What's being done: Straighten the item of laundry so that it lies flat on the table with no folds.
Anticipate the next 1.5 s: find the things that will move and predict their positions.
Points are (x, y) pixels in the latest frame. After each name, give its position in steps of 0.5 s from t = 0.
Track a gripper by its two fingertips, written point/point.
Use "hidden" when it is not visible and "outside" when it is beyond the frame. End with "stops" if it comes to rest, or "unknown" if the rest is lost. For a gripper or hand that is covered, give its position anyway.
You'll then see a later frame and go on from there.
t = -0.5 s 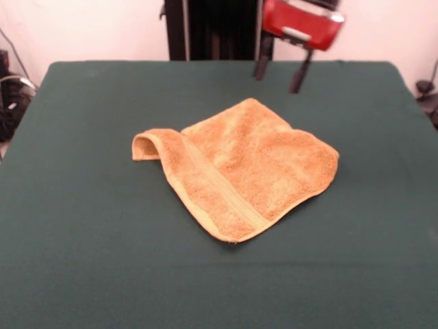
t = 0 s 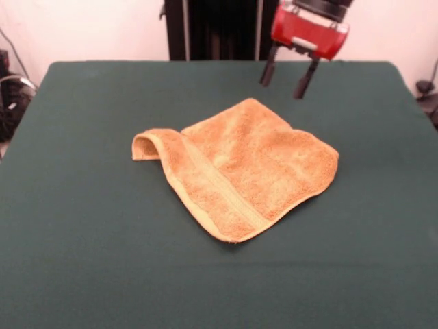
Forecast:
gripper: (298, 103)/(273, 93) (242, 112)/(218, 101) (230, 129)/(207, 119) (229, 141)/(208, 131)

